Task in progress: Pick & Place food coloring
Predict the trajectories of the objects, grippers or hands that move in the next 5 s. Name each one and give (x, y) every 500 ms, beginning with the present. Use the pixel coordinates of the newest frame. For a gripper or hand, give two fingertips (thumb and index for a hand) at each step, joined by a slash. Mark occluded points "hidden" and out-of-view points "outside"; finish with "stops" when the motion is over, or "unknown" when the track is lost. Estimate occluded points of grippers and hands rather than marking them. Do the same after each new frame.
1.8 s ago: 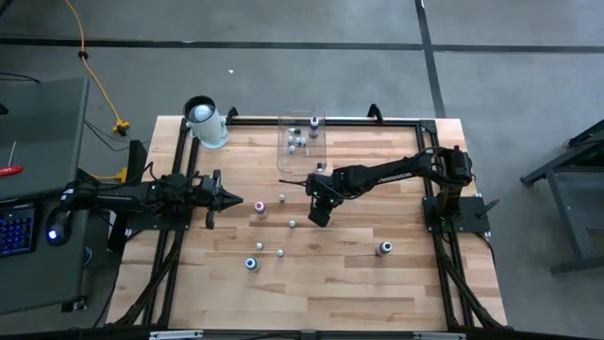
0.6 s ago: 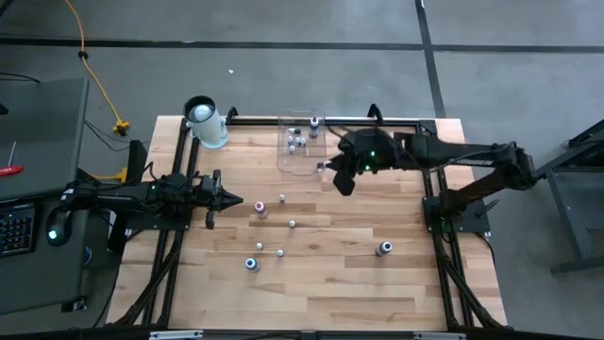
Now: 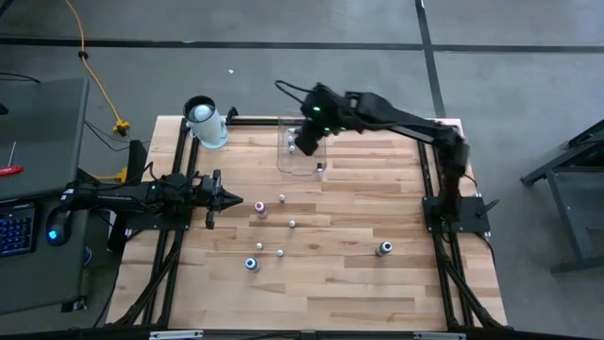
robot's right gripper: (306, 127)/(308, 125) (304, 144)/(306, 143) (300, 145)/(302, 144) (299, 150)/(301, 149) (300, 149)/(302, 147) (299, 153)/(300, 151) (298, 153)/(300, 150) (298, 153)/(300, 150) (297, 155)/(301, 150) (297, 153)/(304, 145) (298, 146)/(305, 136)

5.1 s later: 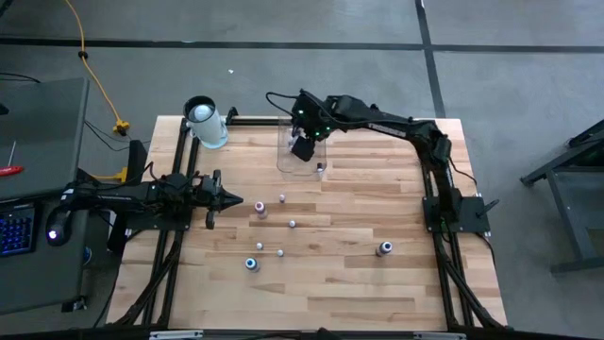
small white-capped vial: (293, 224) (293, 224) (293, 224) (293, 224) (293, 224) (293, 224) (293, 224) (293, 224) (293, 224) (288, 230) (284, 236)
robot's right gripper: (299, 144)/(306, 134) (317, 170)/(321, 157) (330, 221)/(330, 207) (313, 236)/(311, 222) (296, 230)/(295, 217) (296, 229)/(297, 217) (291, 231)/(291, 219) (292, 229)/(292, 217) (292, 226)/(292, 220) (292, 227)/(292, 223) (290, 225)/(290, 225)

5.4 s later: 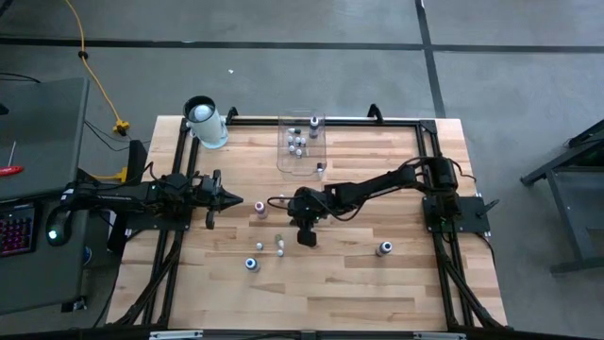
small white-capped vial: (280, 241) (270, 246) stops
robot's right gripper: (290, 225)/(290, 225) (289, 229)/(288, 224) (285, 245)/(283, 235) (278, 255)/(275, 244) (281, 260)/(278, 248) (279, 258)/(277, 247) (279, 257)/(277, 247) (279, 254)/(278, 250) (272, 241)/(271, 237) (271, 198)/(271, 195) (292, 152)/(294, 150)

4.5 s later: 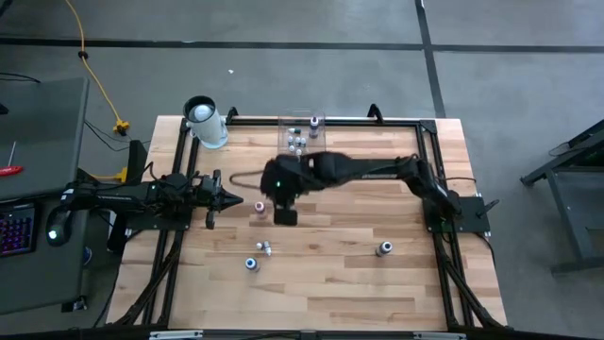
human hand: outside outside outside (295, 330)/(315, 328) (296, 330)/(316, 328) (298, 330)/(317, 327) (299, 330)/(318, 327) (300, 330)/(319, 327) (301, 331)/(320, 329) (313, 338)/(329, 337) outside
robot's right gripper: (271, 198)/(271, 195) (292, 152)/(294, 150) (304, 143)/(305, 141) (307, 141)/(309, 139) (310, 142)/(312, 141) (307, 147)/(309, 145) (306, 147)/(308, 146) (305, 149)/(307, 147) (303, 150)/(308, 146) (306, 142)/(312, 137) (331, 157)/(336, 150)

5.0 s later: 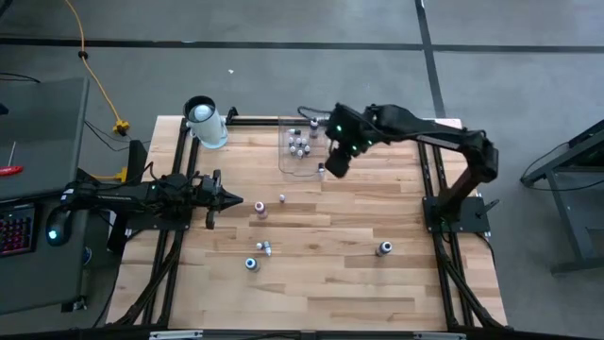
large dark food coloring bottle: (383, 248) (383, 248) (383, 248) (383, 248) (383, 248) (383, 248) (383, 248) (383, 248) (383, 248) (382, 248) (373, 240)
robot's right gripper: (331, 157)/(336, 150) (357, 179)/(363, 171) (383, 229)/(385, 221) (392, 248)/(388, 237) (388, 253)/(384, 237) (385, 253)/(382, 237) (387, 256)/(385, 240) (387, 255)/(385, 243) (387, 254)/(385, 246) (385, 253)/(384, 246) (380, 244)/(379, 237)

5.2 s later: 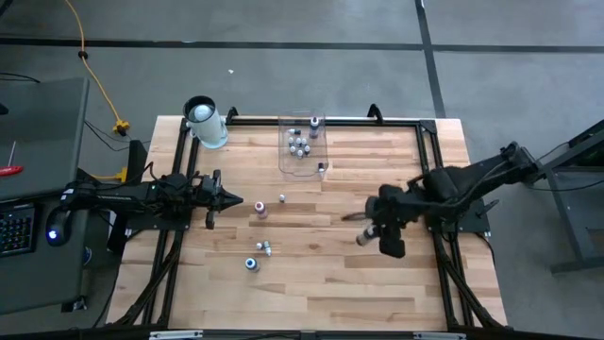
large dark food coloring bottle: (368, 235) (339, 186) (310, 136) hidden hidden hidden hidden (314, 138) hidden (314, 138) (314, 138)
robot's right gripper: (372, 236)/(372, 229) (341, 193)/(342, 186) (312, 140)/(315, 134) (312, 132)/(317, 128) (314, 137)/(319, 134) (314, 136)/(319, 134) (313, 137)/(319, 134) (306, 133)/(314, 129) (311, 139)/(318, 133) (317, 193)/(322, 184) (306, 215)/(314, 206)

